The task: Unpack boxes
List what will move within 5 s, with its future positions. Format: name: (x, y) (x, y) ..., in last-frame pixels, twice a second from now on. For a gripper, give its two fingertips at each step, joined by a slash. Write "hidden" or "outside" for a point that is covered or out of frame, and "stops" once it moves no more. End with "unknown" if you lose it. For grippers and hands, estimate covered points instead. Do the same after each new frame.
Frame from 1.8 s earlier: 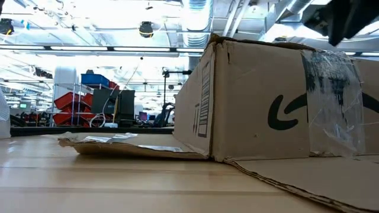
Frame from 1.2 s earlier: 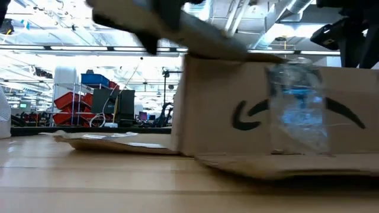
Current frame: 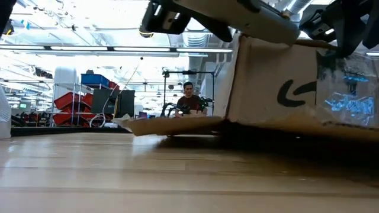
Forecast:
brown Amazon cardboard box: (317, 89) (311, 105) (303, 113) (292, 110) (283, 112) (261, 114) (245, 115) (255, 113) (265, 111) (275, 111) (277, 112)
gray utility knife: (240, 12) (247, 9) (252, 16) (253, 37) (247, 48) (223, 58) (206, 66) (213, 64) (205, 54) (220, 26) (254, 21)
left gripper: (258, 12)/(230, 41) (269, 5)/(239, 37) (274, 13)/(244, 44) (269, 40)/(243, 66) (258, 55)/(236, 75) (233, 70)/(211, 83) (215, 82)/(193, 89) (224, 78)/(202, 86) (219, 67)/(196, 75) (224, 32)/(201, 43) (251, 24)/(229, 39)
right gripper: (343, 57)/(368, 49) (356, 54)/(369, 49) (358, 59)/(368, 57) (346, 73)/(364, 72) (344, 75)/(360, 73) (353, 72)/(367, 71) (354, 71)/(367, 70) (325, 78)/(335, 79) (313, 85)/(321, 86) (323, 83)/(331, 85) (324, 75)/(332, 78)

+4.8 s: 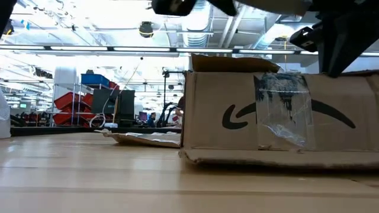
brown Amazon cardboard box: (278, 112) (275, 112) (255, 112) (257, 109) (260, 108) (270, 110) (282, 112) (284, 112) (284, 112) (285, 110) (293, 98)
gray utility knife: (269, 1) (231, 50) (213, 59) (196, 42) hidden hidden (329, 166) (327, 166) (326, 166) (330, 165) (357, 153)
left gripper: (258, 0)/(235, 15) (241, 60)/(220, 75) (223, 69)/(203, 80) (205, 55)/(186, 63) (232, 19)/(204, 42) (241, 13)/(216, 38) (244, 17)/(223, 38) (243, 36)/(228, 50) (242, 58)/(233, 64) (240, 72)/(233, 72) (243, 62)/(234, 62)
right gripper: (325, 75)/(333, 78) (322, 75)/(330, 78) (317, 78)/(325, 79) (332, 84)/(341, 86) (337, 86)/(346, 88) (332, 68)/(339, 70) (325, 45)/(329, 47) (324, 44)/(328, 45) (325, 47)/(330, 49) (325, 53)/(330, 55) (325, 73)/(332, 74)

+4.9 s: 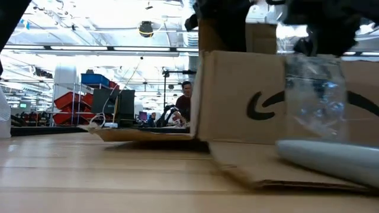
brown Amazon cardboard box: (293, 104) (290, 76) (286, 74) (288, 87) (290, 100) (290, 105) (290, 106) (290, 106) (286, 105) (279, 103) (272, 100)
gray utility knife: (352, 163) (373, 112) (373, 117) stops
left gripper: (243, 62)/(234, 62) outside (192, 0)/(184, 0) (191, 10)/(183, 10) outside outside outside (179, 56)/(169, 60) (175, 85)/(165, 87) (176, 64)/(166, 67) (177, 44)/(167, 47)
right gripper: (323, 71)/(330, 72) (332, 80)/(339, 82) (327, 82)/(335, 84) (324, 88)/(331, 90) (323, 93)/(330, 95) (322, 95)/(329, 96) (307, 77)/(314, 79) (284, 63)/(291, 64) (260, 64)/(267, 66) (235, 53)/(242, 55) (210, 43)/(217, 44)

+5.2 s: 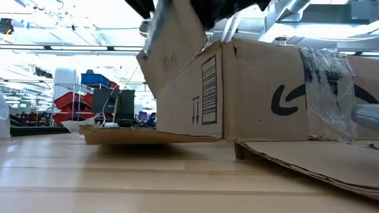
brown Amazon cardboard box: (269, 99) (251, 102) (232, 105) (223, 106) (218, 105) (219, 103) (222, 99) (225, 95) (208, 85) (213, 91) (229, 98)
left gripper: (178, 36)/(167, 38) (180, 31)/(172, 33) (183, 26)/(177, 28) (195, 10)/(190, 12) (242, 24)/(235, 27) (229, 50)/(221, 53) (194, 79)/(186, 83) (159, 108)/(151, 112) (128, 104)/(121, 107) (120, 126)/(114, 127) (106, 124)/(100, 124)
right gripper: (200, 38)/(207, 40) outside outside outside outside outside outside (198, 38)/(205, 40) (191, 38)/(198, 40) (179, 40)/(186, 42) (167, 48)/(175, 50)

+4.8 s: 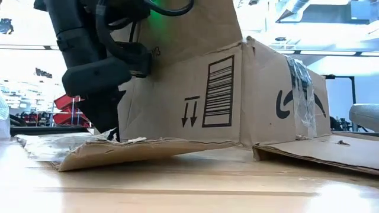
brown Amazon cardboard box: (219, 98) (243, 98) (268, 99) (270, 95) (269, 97) (271, 95) (277, 95) (284, 99) (255, 102) (231, 109) (229, 109)
left gripper: (120, 144)/(113, 144) (87, 94)/(81, 93) (54, 44)/(49, 43) (107, 25)/(101, 25) (137, 66)/(132, 66) (123, 79)/(119, 80) outside outside (198, 83)/(189, 83) (198, 92)/(189, 92) (228, 85)/(220, 89)
right gripper: (172, 41)/(179, 43) (161, 59)/(168, 61) (150, 76)/(157, 79) outside (204, 49)/(208, 48) (224, 51)/(230, 52) (251, 58)/(258, 60) (272, 68)/(280, 70) (302, 101)/(310, 102) (308, 95)/(317, 96) (297, 95)/(306, 96)

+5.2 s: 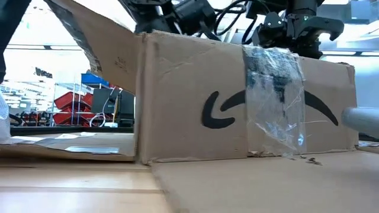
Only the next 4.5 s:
brown Amazon cardboard box: (228, 109) (207, 109) (216, 111) (204, 111) (161, 112) (145, 112) (145, 112) (147, 112) (149, 112) (151, 112)
left gripper: (240, 83)/(232, 88) (261, 62)/(252, 68) (271, 59)/(261, 65) (270, 51)/(260, 58) (268, 47)/(259, 55) (268, 66)/(257, 72) (259, 82)/(249, 87) (236, 87)/(227, 90) (210, 88)/(201, 89) (184, 89)/(175, 89)
right gripper: (293, 95)/(302, 96) (308, 77)/(316, 79) (305, 62)/(312, 65) (304, 83)/(310, 86) (283, 99)/(288, 103) (281, 110)/(285, 115) outside outside outside (269, 59)/(275, 63)

